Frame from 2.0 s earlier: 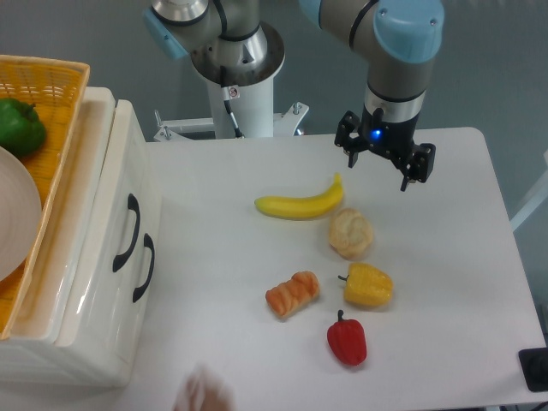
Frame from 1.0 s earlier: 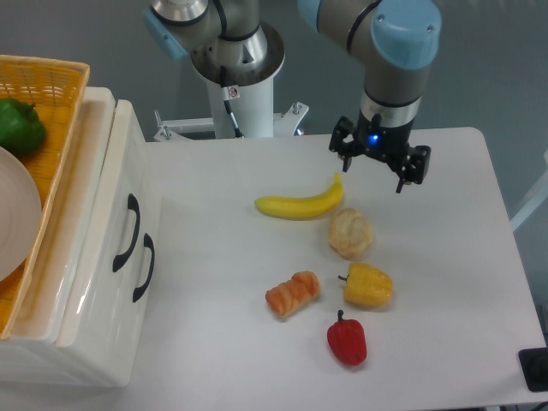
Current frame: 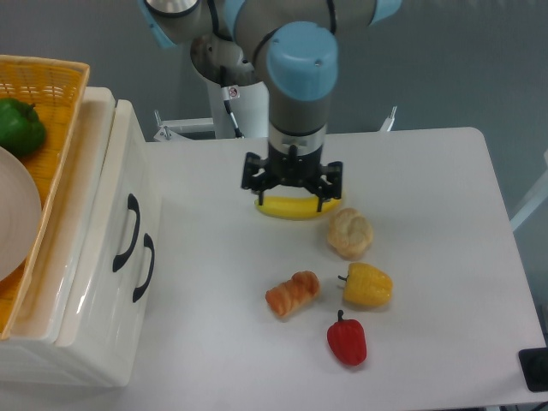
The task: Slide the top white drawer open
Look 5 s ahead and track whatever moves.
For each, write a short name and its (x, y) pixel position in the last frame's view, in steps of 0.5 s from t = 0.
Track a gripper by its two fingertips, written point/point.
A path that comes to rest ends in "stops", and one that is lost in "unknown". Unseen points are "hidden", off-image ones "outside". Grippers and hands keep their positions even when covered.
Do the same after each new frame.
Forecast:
gripper: (315, 208)/(262, 202) (281, 218)/(227, 217) (255, 234)/(200, 232) (225, 245)/(170, 246) (201, 244)/(146, 243) (197, 245)/(142, 240) (194, 244)/(139, 235) (188, 241)/(133, 232) stops

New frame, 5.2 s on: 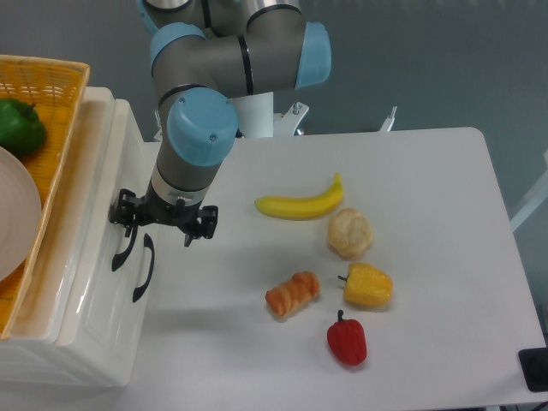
white top drawer: (41, 233) (41, 233) (44, 233) (48, 233) (57, 233) (71, 233) (86, 233) (105, 232) (124, 230) (140, 230) (144, 231)
gripper: (184, 241)/(130, 233) (186, 243)/(132, 234) (189, 243)/(135, 235) (193, 244)/(139, 236) (202, 245)/(147, 237) (219, 245)/(165, 236) (234, 246)/(180, 236) (249, 246)/(195, 238) (271, 244)/(218, 235) (290, 242)/(238, 234) (292, 243)/(240, 235)

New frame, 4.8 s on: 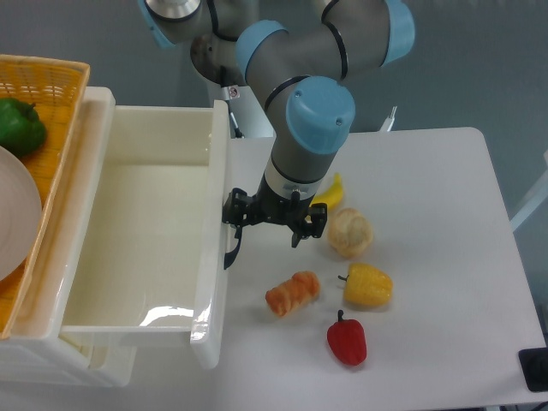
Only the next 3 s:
gripper: (292, 243)/(240, 234) (290, 245)/(238, 236) (286, 247)/(234, 239) (286, 248)/(235, 239) (293, 249)/(242, 241) (321, 245)/(271, 238) (355, 246)/(303, 230)

